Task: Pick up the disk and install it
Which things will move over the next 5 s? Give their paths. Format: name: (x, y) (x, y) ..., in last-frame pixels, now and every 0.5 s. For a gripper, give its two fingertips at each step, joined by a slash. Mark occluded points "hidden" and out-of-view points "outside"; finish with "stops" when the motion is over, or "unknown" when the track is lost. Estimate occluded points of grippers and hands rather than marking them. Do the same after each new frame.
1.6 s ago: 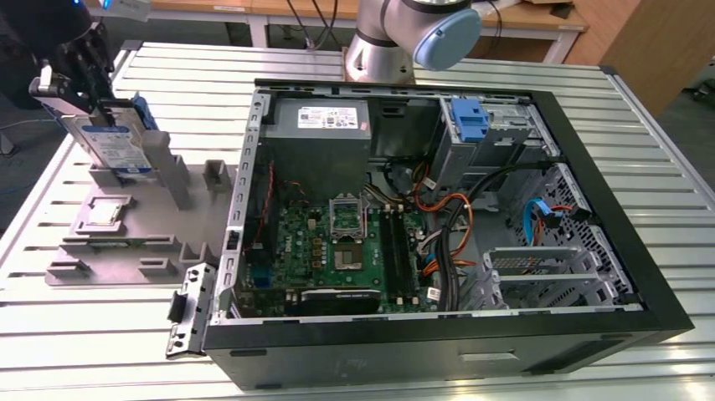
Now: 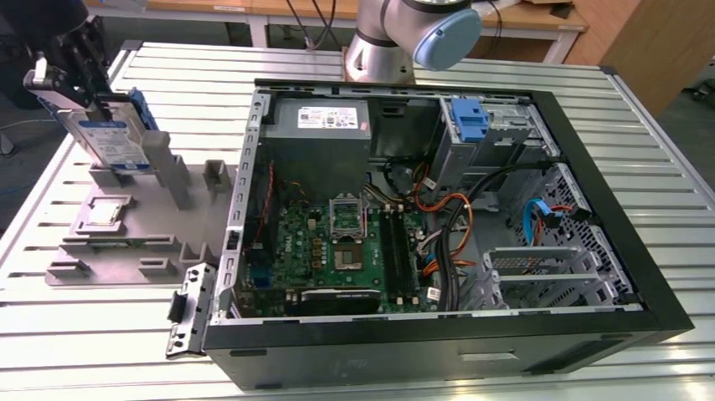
hard disk in blue caddy: (115, 137) (115, 136) (114, 135) (113, 133) (111, 129) (108, 124) (105, 114) (103, 111) stops
gripper: (113, 115)/(107, 128) (112, 114)/(106, 128) (112, 114)/(106, 127) (111, 111)/(104, 124) (108, 106)/(102, 119) (105, 100)/(99, 114) (98, 87)/(91, 101) (98, 86)/(91, 100) stops

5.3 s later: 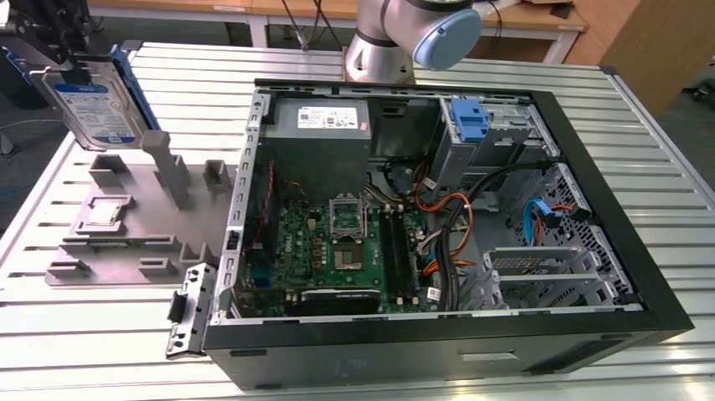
hard disk in blue caddy: (99, 105) (96, 98) (92, 91) (88, 84) (85, 80) (83, 77) (81, 74) (78, 69) (71, 58) (65, 48) (58, 37)
gripper: (93, 77)/(85, 91) (89, 70)/(81, 83) (85, 64)/(77, 77) (81, 55)/(72, 69) (76, 48)/(67, 61) (74, 44)/(65, 57) (74, 44)/(65, 57) (71, 39)/(62, 52) (65, 27)/(55, 41) (57, 12)/(47, 25) outside/(35, 7)

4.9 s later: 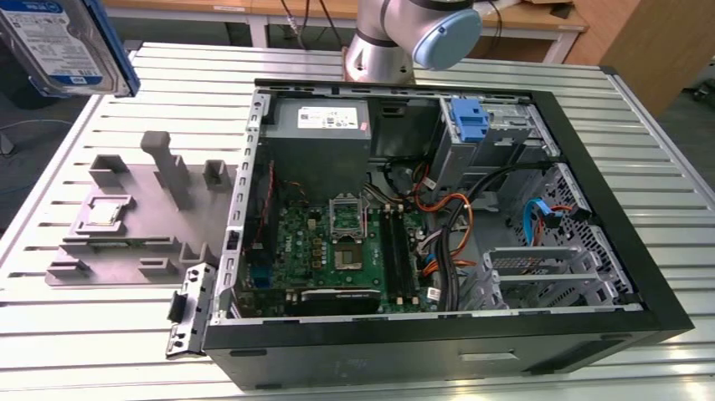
hard disk in blue caddy: (59, 39) (53, 28) (49, 21) (46, 14) (45, 11) (43, 8) (43, 5) (46, 5) (49, 5) (58, 4) (75, 4)
gripper: outside/(38, 11) outside outside outside outside outside outside outside outside outside outside

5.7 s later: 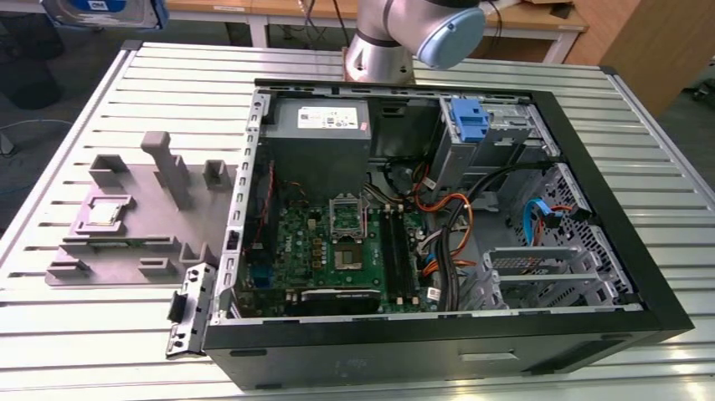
hard disk in blue caddy: (99, 4) (120, 4) (142, 4) (160, 4) (172, 4) (174, 4) (181, 5) (188, 6) stops

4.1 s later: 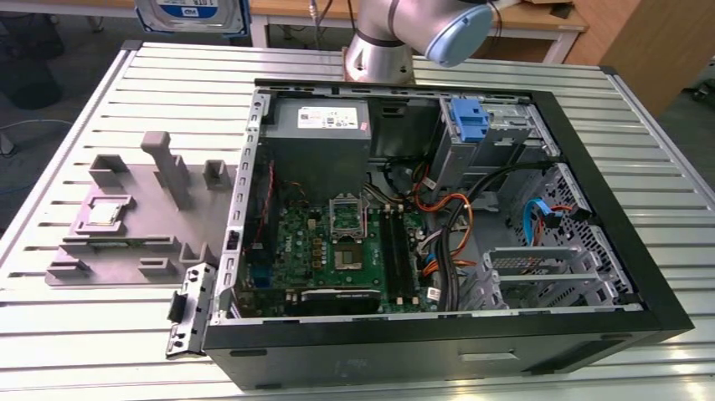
hard disk in blue caddy: (190, 6) (190, 6) (192, 6) (199, 6) (210, 6) (227, 6) (244, 6) (260, 7) (280, 7) (301, 7) (323, 8)

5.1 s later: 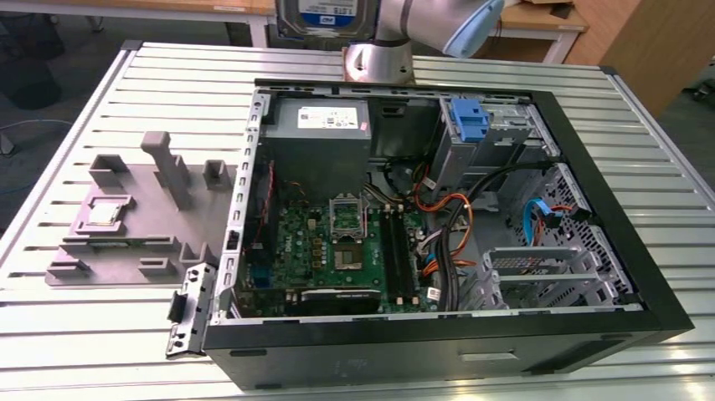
hard disk in blue caddy: (327, 8) (339, 8) (342, 8) (342, 9) (342, 11) (343, 13) (346, 16) (358, 17) (369, 19) stops

